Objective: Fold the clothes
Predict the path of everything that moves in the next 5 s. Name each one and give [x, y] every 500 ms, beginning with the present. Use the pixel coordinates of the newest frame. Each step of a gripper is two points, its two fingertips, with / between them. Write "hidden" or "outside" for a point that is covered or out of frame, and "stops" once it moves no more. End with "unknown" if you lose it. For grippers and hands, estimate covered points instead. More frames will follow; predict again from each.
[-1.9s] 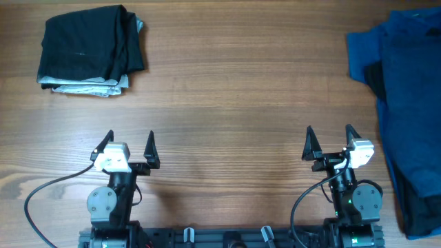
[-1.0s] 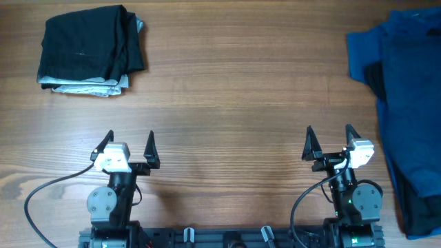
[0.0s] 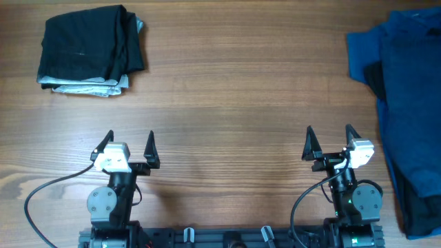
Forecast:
robot's right gripper: [310, 127]/[346, 125] [310, 127]/[346, 125] [304, 131]/[339, 125] [338, 141]/[387, 126] [334, 66]/[385, 56] [384, 13]/[433, 17] [386, 49]/[420, 56] [384, 54]/[405, 58] [383, 68]/[383, 68] [379, 73]/[382, 74] [384, 53]/[399, 56]

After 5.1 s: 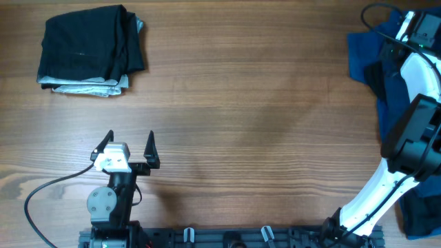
dark blue shorts: [416, 112] [416, 112] [416, 112] [416, 112] [389, 88] [260, 78] [257, 78] [250, 83] [243, 88] [238, 92] [238, 92]
robot's right gripper: [388, 45]/[404, 48] [384, 42]/[403, 45] [384, 46]/[401, 48] [398, 42]/[398, 42] [307, 37]/[307, 37] [161, 83]/[164, 81] [199, 55]/[200, 55] [192, 74]/[193, 74] [183, 102]/[183, 102] [180, 99]/[186, 99] [262, 59]/[278, 60]

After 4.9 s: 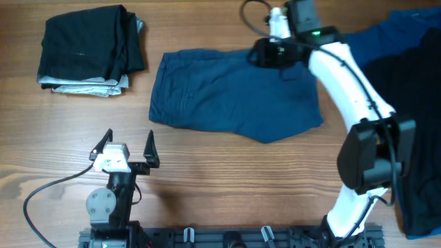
dark blue shorts: [238, 92] [238, 92] [238, 92] [238, 92] [238, 92] [238, 92] [238, 92] [238, 92] [238, 92] [239, 93] [242, 78]
robot's left gripper: [111, 131]/[148, 131] [117, 106]/[155, 112] [129, 50]/[161, 51] [142, 53]/[170, 54] [143, 52]/[171, 54] [152, 59]/[169, 59] [159, 67]/[171, 67] [161, 68]/[173, 68] [168, 72]/[168, 72] [172, 73]/[172, 73] [177, 59]/[177, 59]
robot's right gripper: [249, 58]/[263, 59] [313, 56]/[330, 60] [323, 49]/[330, 50] [309, 58]/[319, 59] [301, 61]/[302, 61] [301, 62]/[301, 62] [301, 62]/[302, 62] [301, 62]/[302, 62] [301, 63]/[301, 63] [301, 67]/[301, 67] [303, 51]/[303, 51]

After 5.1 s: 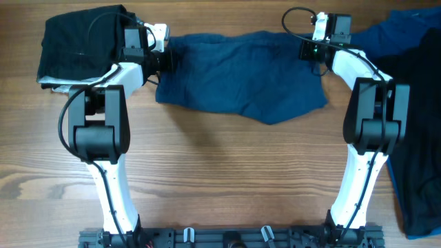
dark blue shorts: [243, 74] [240, 67] [238, 60] [238, 59] [236, 61] [236, 62] [234, 68] [233, 78] [231, 89] stops
robot's left gripper: [177, 56]/[177, 56] [170, 39]/[170, 39] [172, 39]/[172, 39] [169, 29]/[169, 29] [160, 31]/[160, 31] [159, 66]/[159, 66] [158, 90]/[158, 90] [150, 110]/[151, 110] [132, 137]/[162, 128] [139, 116]/[158, 110] [171, 122]/[171, 122]
robot's right gripper: [303, 46]/[303, 46] [301, 37]/[301, 37] [300, 34]/[300, 34] [305, 21]/[305, 21] [308, 42]/[308, 42] [311, 79]/[312, 79] [309, 106]/[309, 106] [304, 138]/[304, 138] [288, 159]/[301, 163] [294, 140]/[304, 142] [289, 137]/[290, 137]

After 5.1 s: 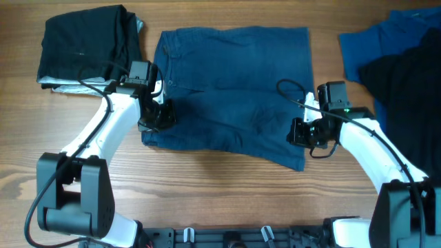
dark blue shorts: [230, 92] [232, 94] [235, 95] [234, 96] [233, 98] [232, 103] stops
robot's left gripper: [171, 124]/[171, 124] [172, 131]/[172, 131] [169, 155]/[169, 155] [166, 127]/[166, 127] [167, 139]/[167, 139] [163, 157]/[163, 157] [154, 89]/[156, 88] [171, 89]/[173, 89] [171, 93]/[172, 93] [168, 94]/[168, 94] [167, 93]/[167, 93]
robot's right gripper: [288, 138]/[288, 138] [288, 157]/[288, 157] [290, 178]/[290, 178] [289, 144]/[289, 144] [282, 146]/[283, 146] [280, 177]/[280, 177] [272, 111]/[272, 111] [222, 95]/[222, 95] [226, 110]/[226, 110] [248, 114]/[248, 114] [294, 119]/[294, 120]

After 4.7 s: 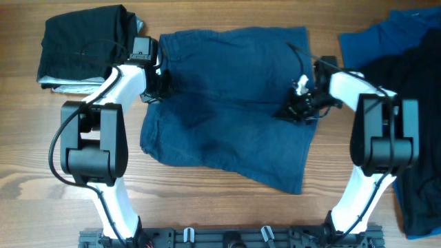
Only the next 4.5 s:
robot's left gripper: [167, 93]/[167, 93] [167, 94]/[167, 94] [156, 93]/[159, 92] [159, 107]/[159, 106] [158, 107]/[160, 107] [158, 107]/[160, 107] [164, 108]/[164, 108] [202, 125]/[202, 125] [183, 135]/[183, 135] [210, 145]/[210, 145]
robot's right gripper: [272, 116]/[272, 116] [313, 120]/[313, 121] [276, 98]/[276, 98] [216, 116]/[216, 116] [226, 136]/[227, 136] [279, 136]/[280, 136] [298, 132]/[298, 132] [292, 130]/[292, 130] stops

